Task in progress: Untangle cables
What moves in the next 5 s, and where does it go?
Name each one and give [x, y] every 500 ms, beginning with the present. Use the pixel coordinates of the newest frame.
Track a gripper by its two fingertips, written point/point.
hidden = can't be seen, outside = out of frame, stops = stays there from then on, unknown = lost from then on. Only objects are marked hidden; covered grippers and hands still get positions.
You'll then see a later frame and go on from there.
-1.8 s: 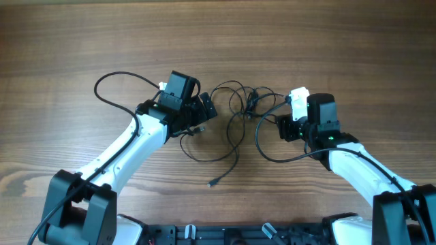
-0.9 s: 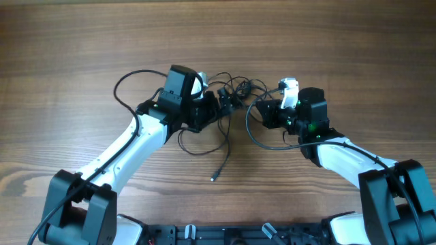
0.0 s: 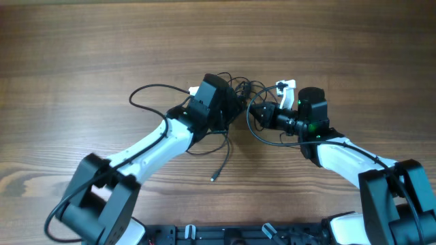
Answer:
thin black cable: [248, 100] [249, 100] [292, 97] [322, 99] [349, 87] [368, 105] hidden [422, 116] hidden hidden hidden
thin black cable: [226, 111] [226, 111] [237, 110] [238, 111] [238, 112] [235, 114] [228, 127] stops
black USB cable: [230, 122] [230, 122] [214, 121] [193, 125] [183, 127] [170, 134] [160, 143] [181, 143] [183, 143] [185, 144] [187, 144]
robot's left gripper: [232, 115]/[246, 102] [238, 103]/[239, 103] [184, 123]/[184, 123] [131, 131]/[131, 131] [125, 132]/[125, 132] [102, 140]/[102, 140] [101, 143]/[101, 143] [146, 112]/[146, 112] [162, 110]/[163, 110] [158, 118]/[169, 108] [151, 131]/[175, 109]
robot's right gripper: [250, 107]/[250, 107] [249, 103]/[249, 103] [330, 72]/[331, 72] [397, 66]/[397, 66] outside outside outside outside outside outside [281, 83]/[311, 90]

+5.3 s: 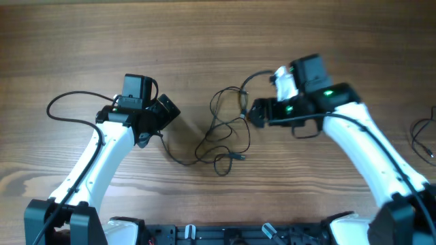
thin black cable: [228, 127] [228, 127] [228, 127] [229, 127] [232, 119] [256, 85] [310, 74] [364, 63] [405, 54] [395, 49] [393, 46]
black USB cable: [187, 144] [187, 144] [187, 143] [177, 133] [179, 132] [183, 129] [187, 128] [191, 127] [194, 126] [195, 124] [195, 122]
robot's left gripper: [151, 133]/[175, 111] [151, 138]/[173, 117] [167, 137]/[176, 129] [178, 166]/[195, 152] [189, 162]/[189, 162] [194, 165]/[194, 165] [196, 162]/[196, 162] [196, 162]/[196, 162] [192, 158]/[192, 158] [200, 151]/[200, 149] [204, 146]/[205, 145]
robot's right gripper: [247, 119]/[274, 118] [234, 131]/[256, 131] [244, 132]/[245, 132] [244, 127]/[245, 128] [243, 128]/[243, 128] [299, 30]/[299, 30] outside outside outside outside [414, 35]/outside

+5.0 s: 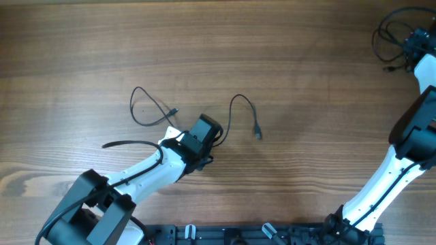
black USB cable: [195, 122] [196, 124] [196, 120] [247, 122] [273, 125] [268, 125] [264, 126] [261, 124] [260, 120] [258, 116] [255, 112]
robot's left gripper: [204, 146]/[205, 145] [205, 146]/[205, 145] [220, 136]/[220, 136] [257, 115]/[257, 115] [216, 122]/[246, 121] [171, 136]/[199, 119] stops
robot's right gripper: [414, 35]/outside outside [350, 53]/[381, 76] [339, 56]/[374, 76] [325, 69]/[359, 82] [264, 114]/[294, 128] [261, 121]/[276, 150] [262, 120]/[274, 149] [258, 106]/[272, 133] [242, 88]/[264, 103] [231, 89]/[255, 98]

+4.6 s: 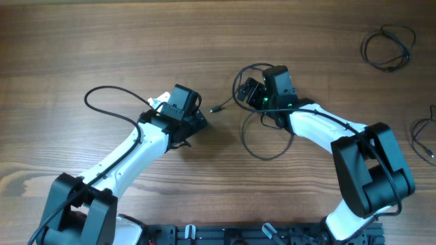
black USB cable: [258, 116] [254, 111] [250, 107] [252, 105] [260, 108] [271, 116] [269, 116] [269, 116] [268, 114] [270, 111] [286, 111]
robot's right gripper: [241, 88]/[264, 101] [229, 88]/[252, 96] [222, 88]/[246, 93] [247, 104]/[247, 104] [271, 98]/[272, 98] [281, 97]/[284, 98] [249, 95]/[275, 108] [248, 89]/[273, 103] [239, 91]/[267, 98] [253, 96]/[254, 97] [289, 86]/[290, 86]

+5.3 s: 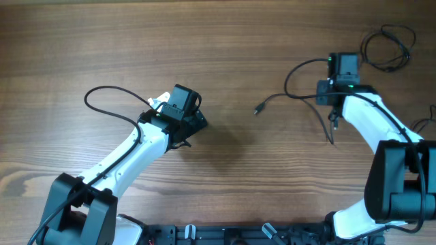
black USB cable: [307, 114] [304, 114] [286, 113] [278, 112] [290, 110] [338, 97] [361, 88] [355, 87] stops
robot's right gripper: [335, 92]/[335, 92] [317, 93]/[318, 93] [265, 99]/[267, 100] [259, 101]/[271, 110] [264, 104]/[265, 104] [336, 91]/[337, 91] [340, 91]/[340, 90] [321, 96]/[349, 81] [364, 50]/[412, 37] [392, 47]/outside [383, 101]/outside

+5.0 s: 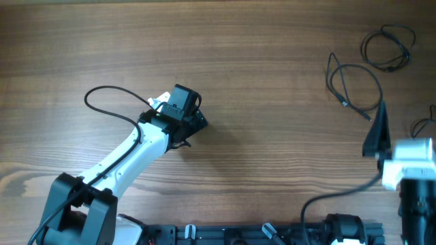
robot's right gripper: [383, 101]/outside [386, 149]/outside [383, 176]/outside [362, 158]/[431, 151] [322, 122]/[359, 115] [310, 126]/[342, 123] [311, 126]/[344, 124] [312, 126]/[344, 124] [312, 127]/[351, 122] stops

